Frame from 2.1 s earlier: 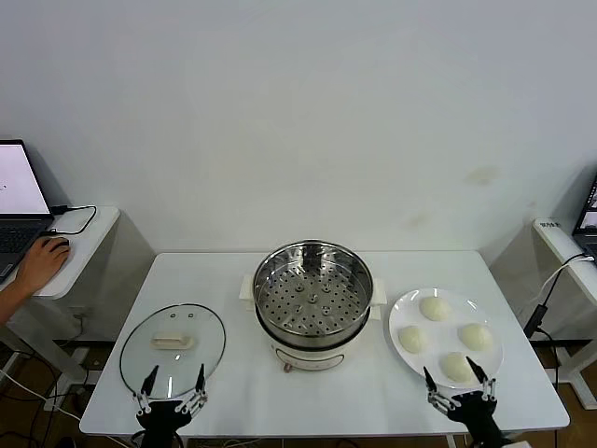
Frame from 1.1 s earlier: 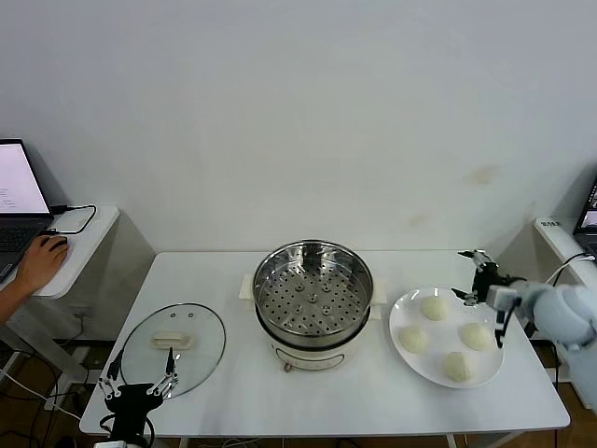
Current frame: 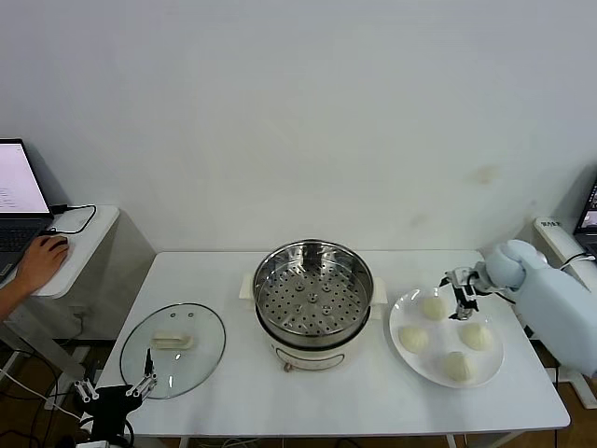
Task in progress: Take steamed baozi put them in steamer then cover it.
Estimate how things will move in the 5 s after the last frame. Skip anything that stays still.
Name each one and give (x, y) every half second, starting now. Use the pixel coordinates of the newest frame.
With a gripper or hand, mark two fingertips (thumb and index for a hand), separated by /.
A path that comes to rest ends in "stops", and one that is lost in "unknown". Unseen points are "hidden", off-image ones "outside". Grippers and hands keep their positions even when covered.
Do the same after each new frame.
white baozi: (435, 308) (435, 308) (435, 307) (440, 298) (422, 248) (383, 255) (345, 262) (307, 269) stops
robot's left gripper: (97, 353)/(147, 349) (96, 355)/(147, 350) (96, 354)/(146, 349) (96, 349)/(147, 344) (98, 341)/(149, 337) (92, 338)/(144, 333) (90, 339)/(142, 333) (90, 338)/(142, 332) (90, 338)/(143, 332) (94, 332)/(146, 328) (100, 327)/(152, 323)
robot's right gripper: (441, 290)/(448, 320) (434, 294)/(441, 323) (435, 299)/(440, 320) (439, 280)/(445, 301) (402, 225)/(409, 248) (329, 229)/(342, 250) (306, 255)/(325, 271) (300, 264)/(321, 275) (301, 256)/(329, 272) (346, 235)/(367, 266) (414, 263)/(428, 299)

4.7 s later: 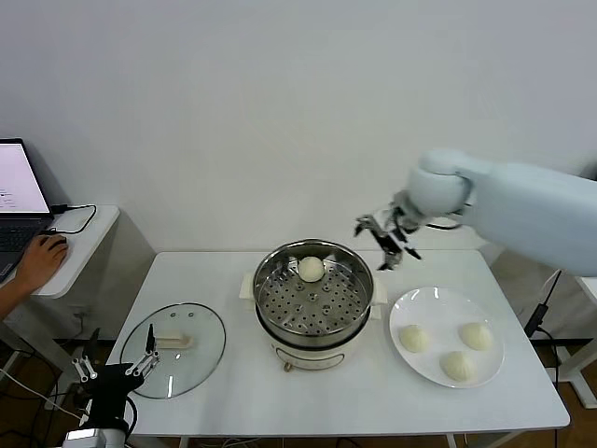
white baozi: (413, 339) (413, 339) (413, 339) (413, 339) (413, 339) (415, 337) (423, 301) (384, 291) (333, 289) (283, 287) (283, 291)
robot's left gripper: (97, 328)/(149, 325) (99, 328)/(151, 325) (98, 338)/(149, 335) (97, 340)/(147, 336) (96, 342)/(147, 338) (94, 342)/(145, 338) (98, 334)/(149, 331) (98, 324)/(149, 321) stops
robot's right gripper: (378, 243)/(396, 277) (423, 278)/(435, 314) (427, 312)/(439, 346) (416, 322)/(427, 355) (411, 326)/(420, 354) (416, 328)/(423, 349) (423, 284)/(429, 306) (362, 243)/(367, 268) (302, 262)/(305, 287) (285, 277)/(287, 301) (286, 274)/(289, 307)

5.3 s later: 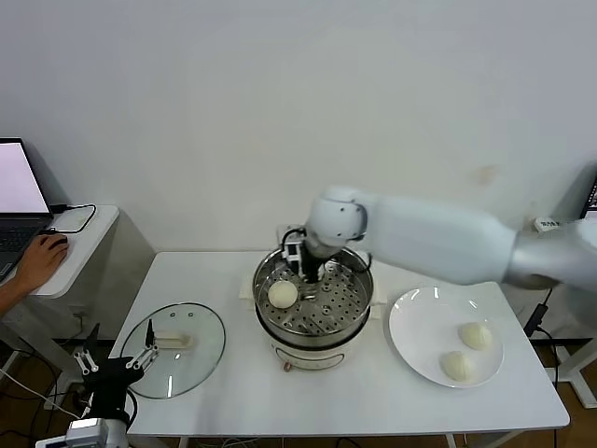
white baozi: (458, 366) (458, 366) (458, 366) (458, 366) (458, 366) (458, 364) (457, 348) (430, 272) (351, 272) (316, 296) (312, 309)
robot's left gripper: (97, 323)/(149, 319) (103, 320)/(154, 318) (106, 324)/(157, 322) (106, 331)/(156, 328) (104, 334)/(154, 331) (103, 335)/(153, 332) (103, 331)/(153, 328) (102, 329)/(153, 326) (92, 329)/(144, 324) (84, 329)/(137, 323) (83, 331)/(136, 324)
robot's right gripper: (307, 262)/(312, 297) (390, 265)/(402, 302) (448, 310)/(462, 347) (460, 339)/(474, 376) (456, 344)/(470, 380) (455, 352)/(464, 378) (454, 331)/(462, 355) (419, 254)/(425, 279) (335, 259)/(348, 282) (305, 292)/(327, 308) (303, 312)/(328, 325)

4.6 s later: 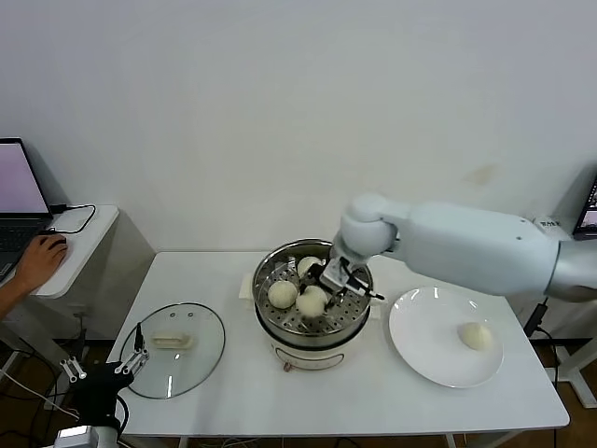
white baozi: (312, 302) (312, 311) (312, 319) stops
white baozi: (476, 336) (476, 336) (476, 336) (476, 336) (476, 336) (475, 335) (475, 335) (474, 328) (472, 312) (418, 260) (356, 259)
robot's left gripper: (83, 329)/(137, 323) (83, 331)/(137, 324) (83, 326)/(137, 320) (94, 322)/(146, 318) (101, 323)/(152, 321) (95, 326)/(147, 323) (94, 328)/(146, 325) (96, 327)/(148, 324) (95, 325)/(147, 322) (99, 322)/(150, 320) (99, 321)/(151, 317)
robot's right gripper: (303, 297)/(325, 312) (301, 311)/(330, 325) (320, 265)/(350, 290) (407, 252)/(424, 286) (466, 294)/(477, 328) (485, 319)/(494, 353) (476, 319)/(483, 351) (475, 323)/(480, 347) (474, 307)/(478, 330) (422, 240)/(424, 266) (354, 248)/(355, 274)

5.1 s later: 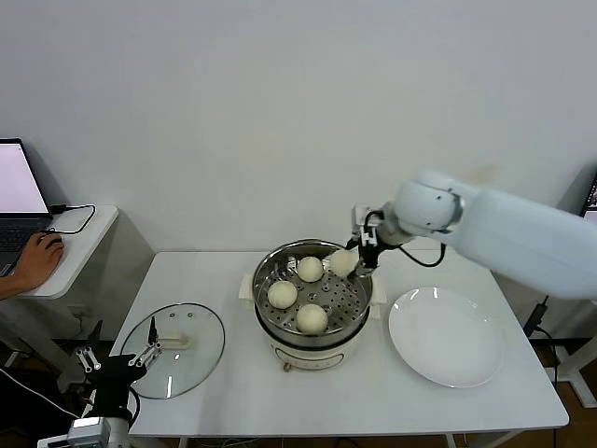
white baozi: (344, 262) (341, 278) (340, 288) stops
human hand: (31, 244)/(47, 233) (32, 244)/(51, 233) (33, 244)/(52, 233) (33, 244)/(54, 233) (33, 244)/(51, 234) (34, 244)/(53, 234) (34, 244)/(54, 233) stops
robot's left gripper: (99, 321)/(151, 317) (100, 323)/(151, 319) (100, 322)/(151, 318) (104, 321)/(154, 316) (114, 325)/(163, 322) (130, 327)/(175, 335) (143, 330)/(164, 353) (158, 333)/(164, 356) (169, 321)/(172, 343) (167, 309)/(170, 331) (169, 314)/(171, 326)
robot's right gripper: (350, 253)/(350, 279) (347, 271)/(346, 295) (347, 266)/(346, 299) (345, 247)/(337, 282) (350, 232)/(326, 262) (437, 261)/(400, 273) (514, 311)/(471, 311) (528, 338)/(484, 334) (530, 350)/(486, 345) (528, 355)/(485, 350) (523, 357)/(480, 353)

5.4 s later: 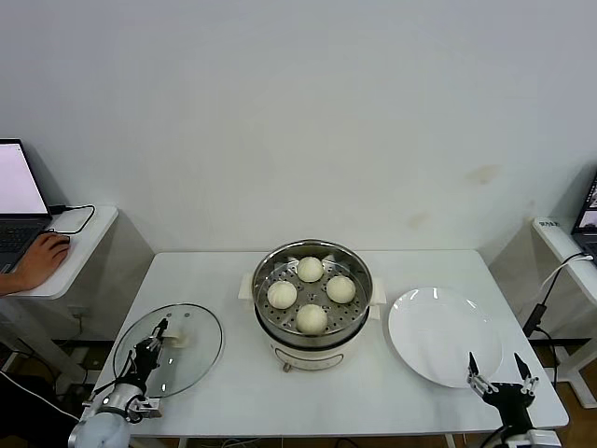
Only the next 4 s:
glass lid with cream handle: (168, 351) (155, 334) (172, 306) (223, 288) (268, 285) (305, 285) (311, 289) stops
human hand: (35, 244)/(57, 233) (34, 244)/(52, 234) (34, 244)/(52, 234) (34, 244)/(52, 234) (33, 244)/(52, 234) (33, 244)/(50, 234) (0, 245)/(7, 231) (1, 241)/(6, 227) (2, 239)/(8, 224)
robot's left gripper: (168, 319)/(169, 322) (152, 308)/(154, 310) (151, 264)/(153, 266) (215, 252)/(216, 255) (272, 242)/(273, 244) (304, 243)/(304, 246) (312, 248)/(312, 251) stops
robot's right gripper: (520, 357)/(477, 354) (513, 354)/(470, 352) (501, 351)/(458, 351) (488, 347)/(446, 349) (478, 348)/(437, 351) (471, 348)/(432, 353) (468, 349)/(429, 354) stops

